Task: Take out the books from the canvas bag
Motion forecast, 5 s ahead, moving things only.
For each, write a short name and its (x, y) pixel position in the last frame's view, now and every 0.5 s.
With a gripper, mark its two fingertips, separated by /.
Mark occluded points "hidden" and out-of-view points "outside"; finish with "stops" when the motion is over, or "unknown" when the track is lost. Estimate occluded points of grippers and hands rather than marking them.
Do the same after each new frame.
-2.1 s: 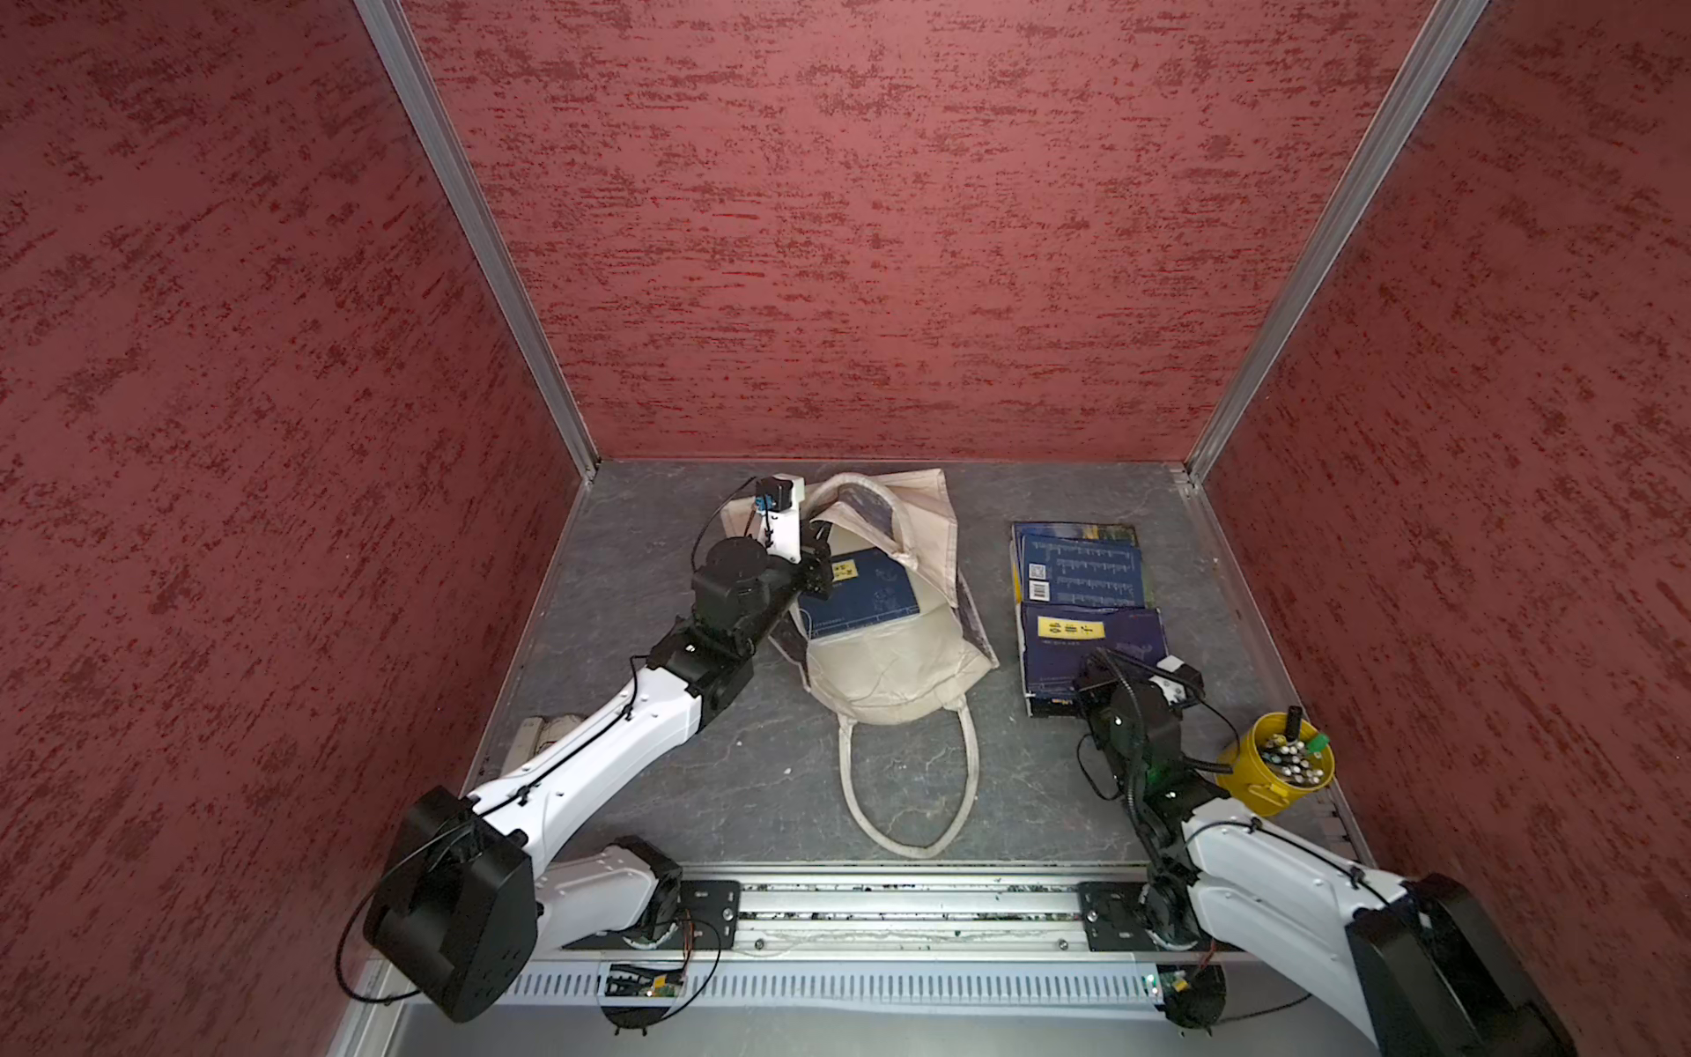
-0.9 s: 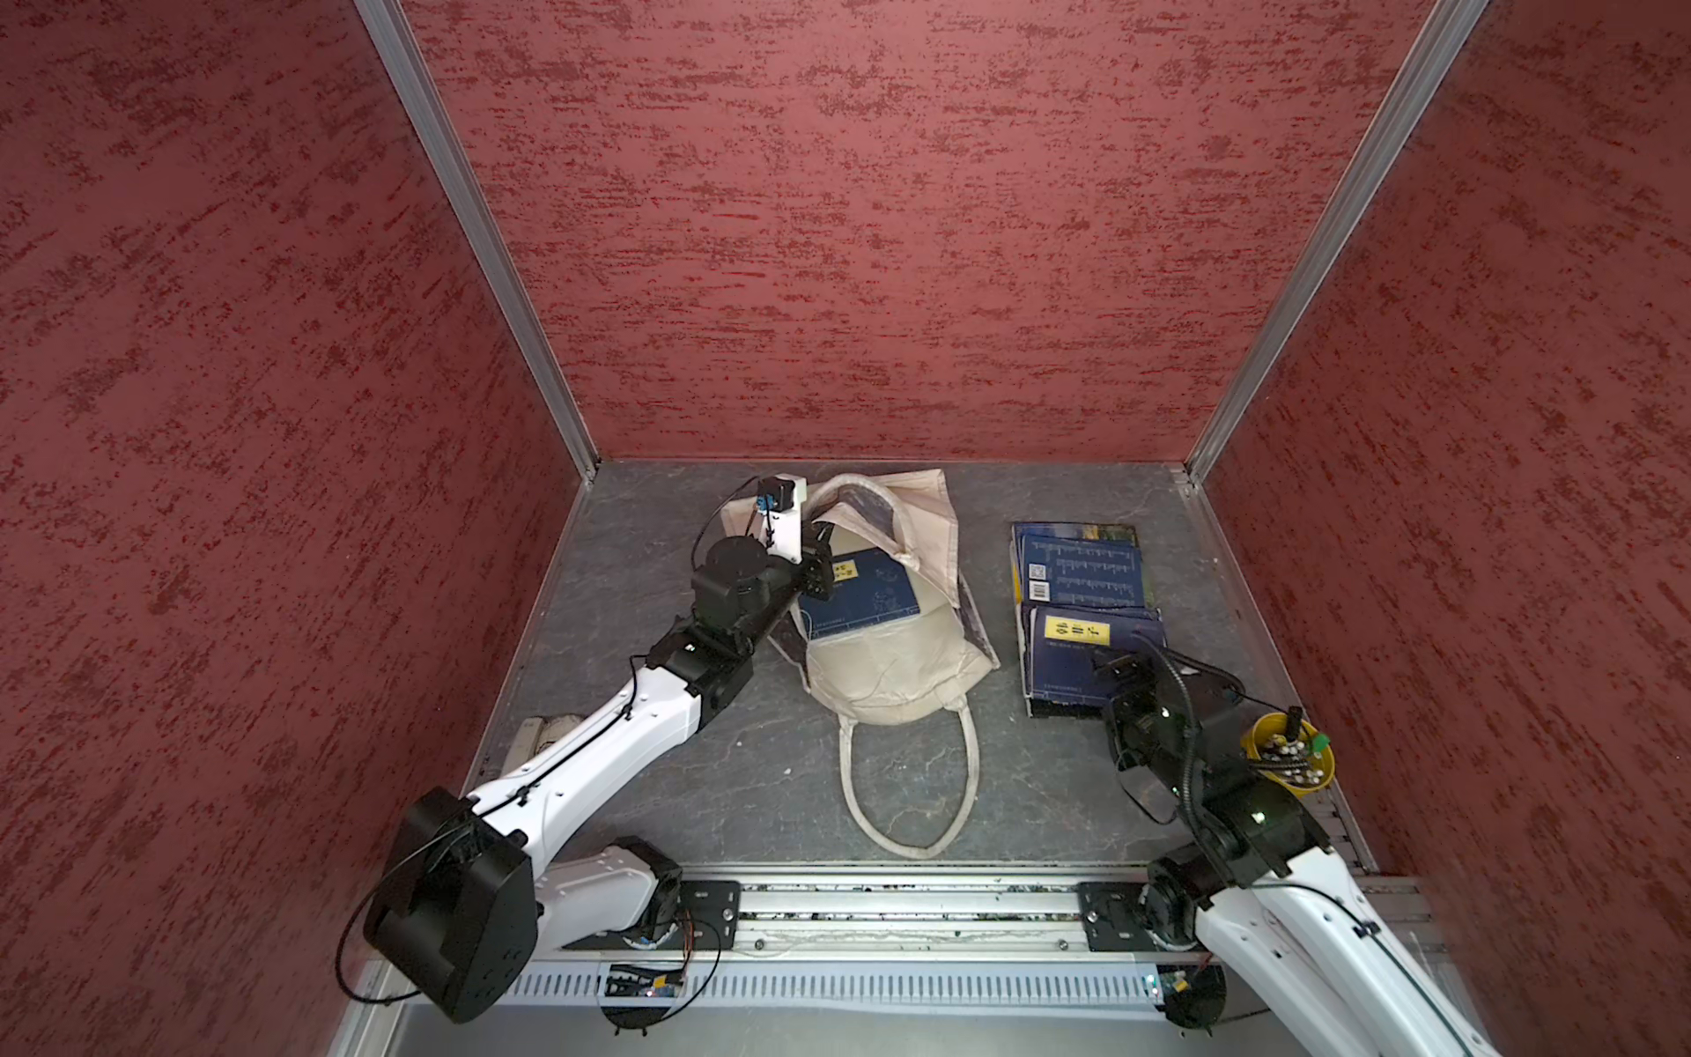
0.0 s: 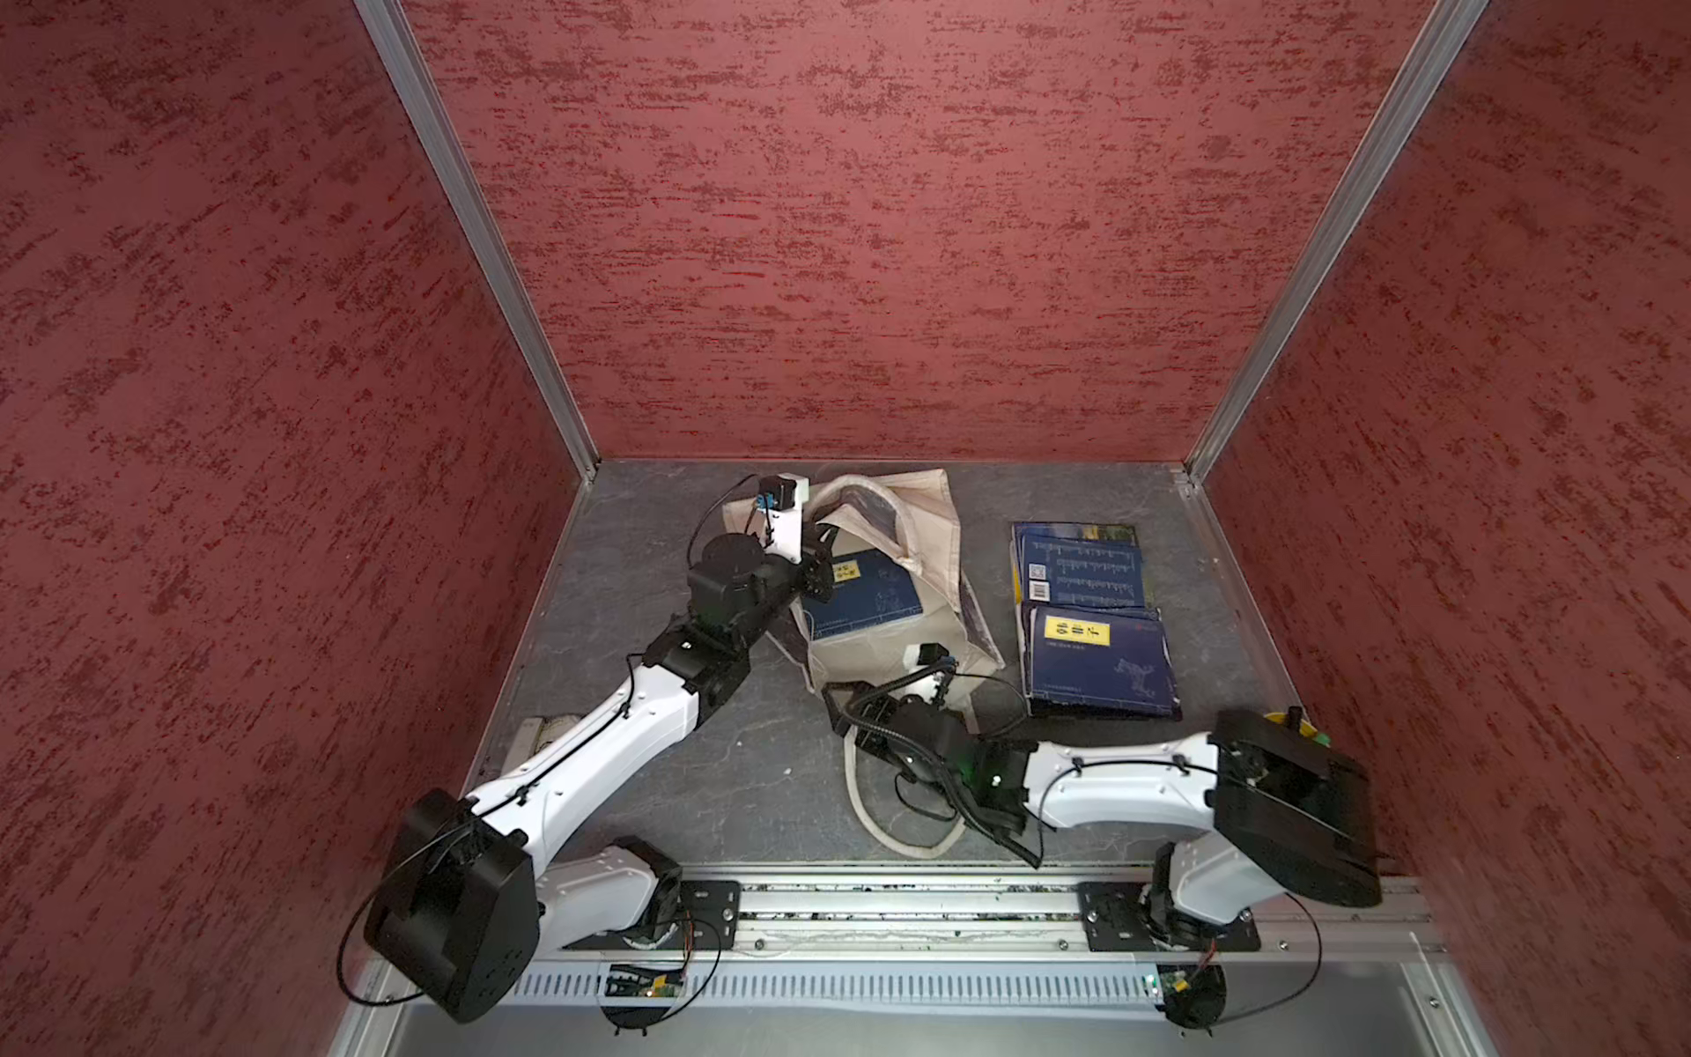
blue book with yellow label: (859, 592) (861, 590) (868, 583) (875, 575) (878, 568) (880, 565) (880, 573) (884, 585) (905, 588) (927, 591) (980, 565)
robot's left gripper: (836, 520)/(838, 521) (838, 521)/(840, 521) (852, 529)/(854, 530) (861, 536)/(863, 537) (866, 543)/(868, 544) (868, 546)/(870, 548) (865, 544)/(867, 545) (856, 536)/(858, 536) (848, 529)/(850, 530) stops
robot's right gripper: (828, 687)/(870, 711) (832, 634)/(869, 665) (831, 610)/(857, 647) (841, 586)/(857, 623) (852, 564)/(867, 598) (858, 560)/(867, 580) (865, 583)/(867, 586) (877, 584)/(881, 586) (888, 619)/(893, 619) (920, 614)/(924, 612) (976, 586)/(980, 584)

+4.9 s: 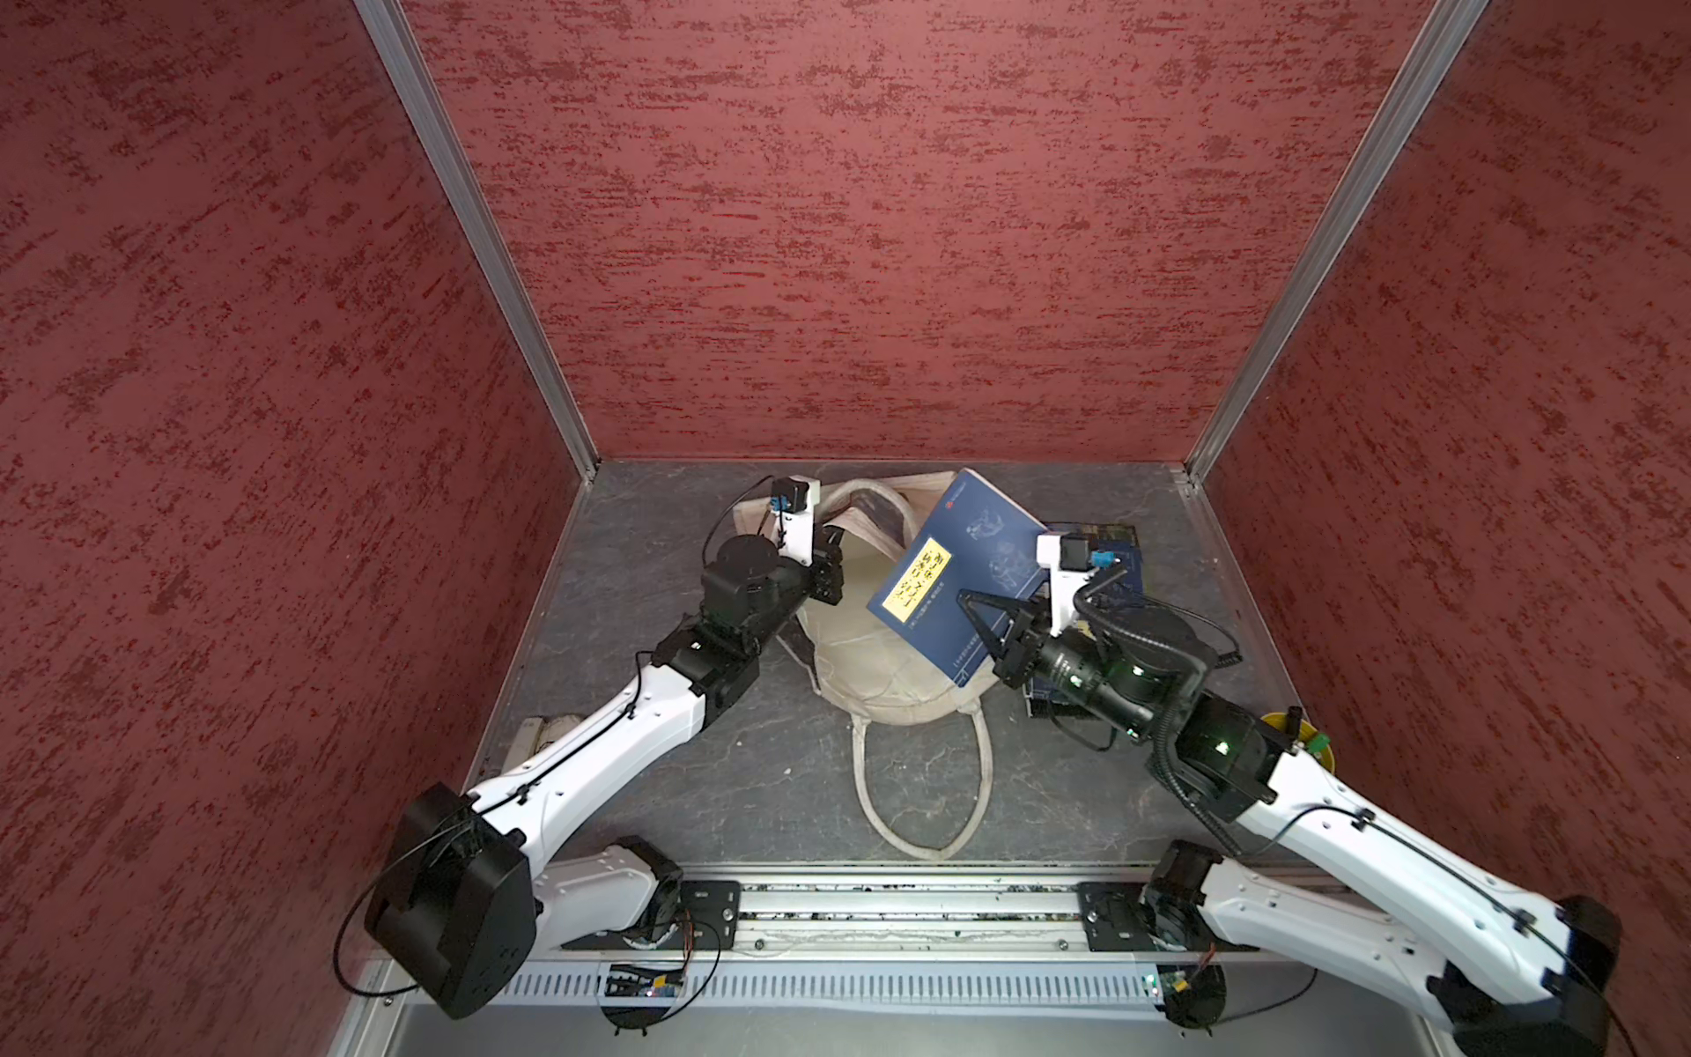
blue book with yellow label: (962, 576) (1047, 531) (1088, 523) (1080, 554) stops
robot's right gripper: (960, 596)/(964, 594) (1041, 536)/(1045, 537) (1079, 528)/(1082, 532) (1082, 545)/(1083, 549) (1078, 552)/(1079, 557) (1071, 539)/(1073, 573) (1076, 531)/(1078, 585) (1090, 507)/(1099, 560) (1034, 517)/(1052, 562) (966, 615)/(994, 647) (918, 715)/(950, 744)

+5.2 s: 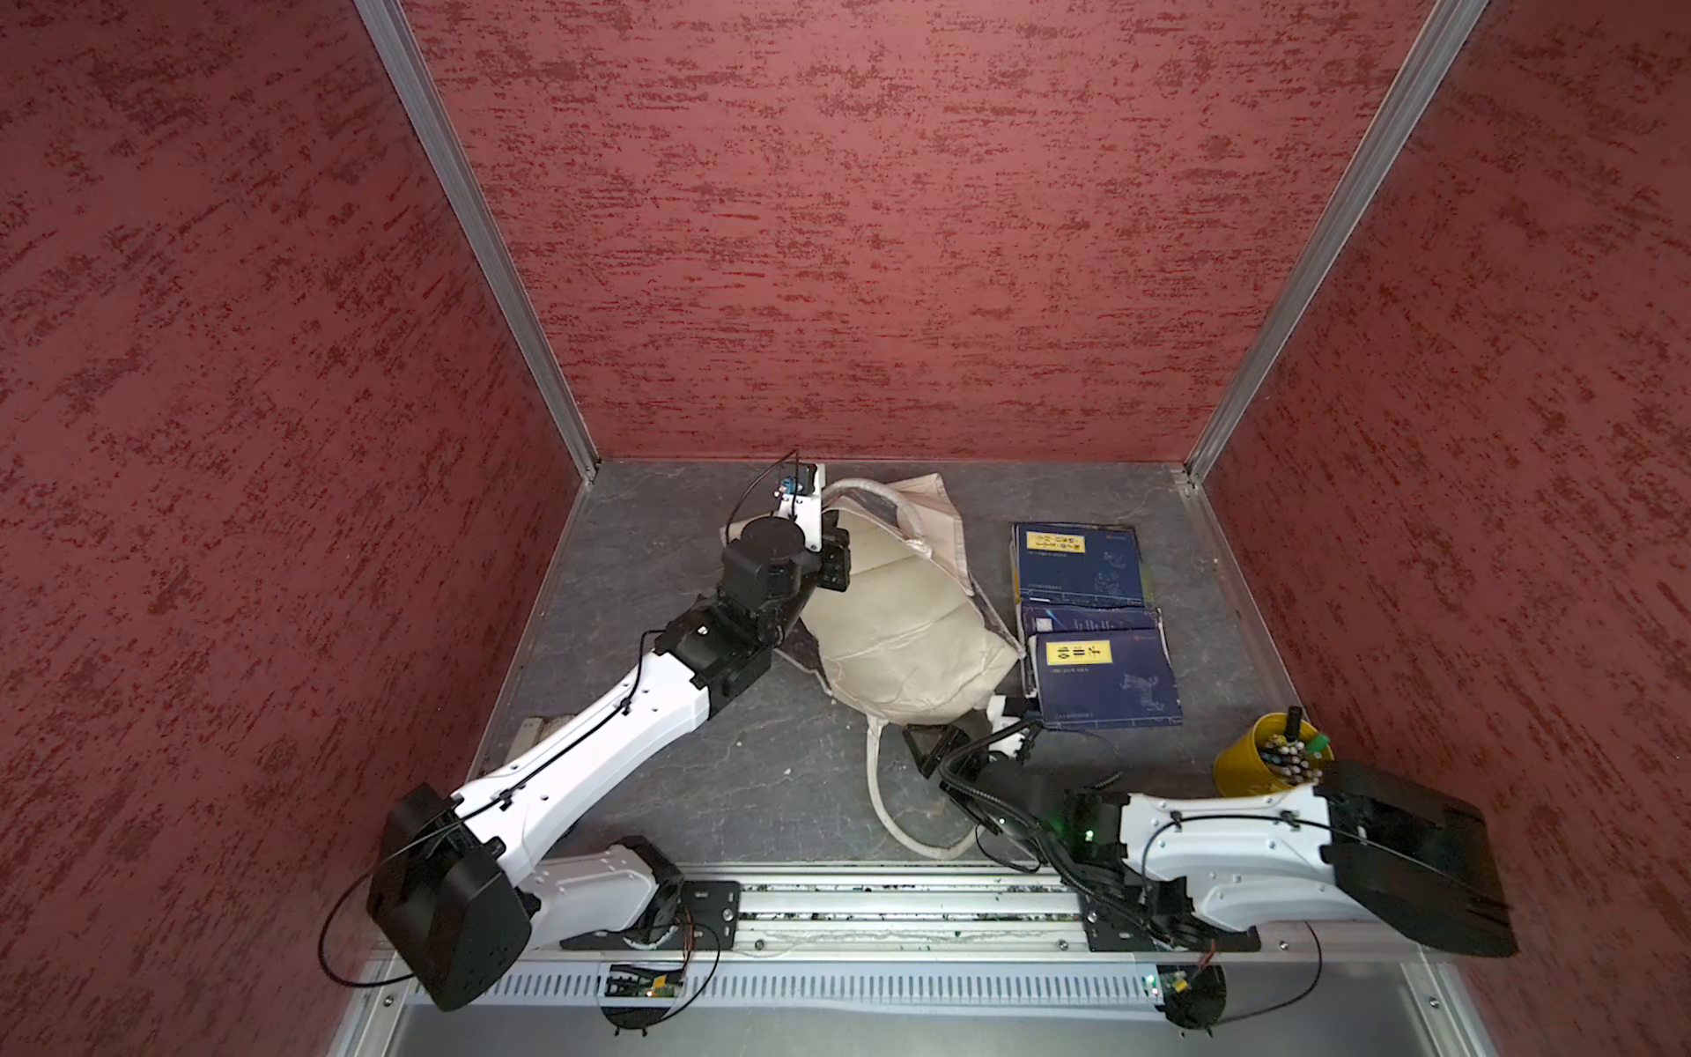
beige canvas tote bag: (893, 600) (895, 601) (893, 602) (890, 586) (889, 559) (888, 531) (880, 528) stops
robot's left gripper: (833, 509)/(836, 510) (843, 517)/(846, 517) (847, 522)/(850, 523) (805, 492)/(853, 500) (723, 412)/(812, 422) (707, 514)/(794, 522) (695, 539)/(781, 541) (675, 561)/(755, 556) (651, 603)/(723, 594) (631, 608)/(696, 592) (662, 592)/(723, 588)
robot's right gripper: (907, 731)/(940, 764) (894, 701)/(917, 734) (910, 677)/(916, 687) (886, 643)/(886, 643) (866, 582)/(867, 582) (866, 549)/(882, 553) (857, 534)/(912, 540) (939, 515)/(999, 507) (1125, 583)/(1200, 608) (1133, 581)/(1200, 603) (1120, 589)/(1186, 603)

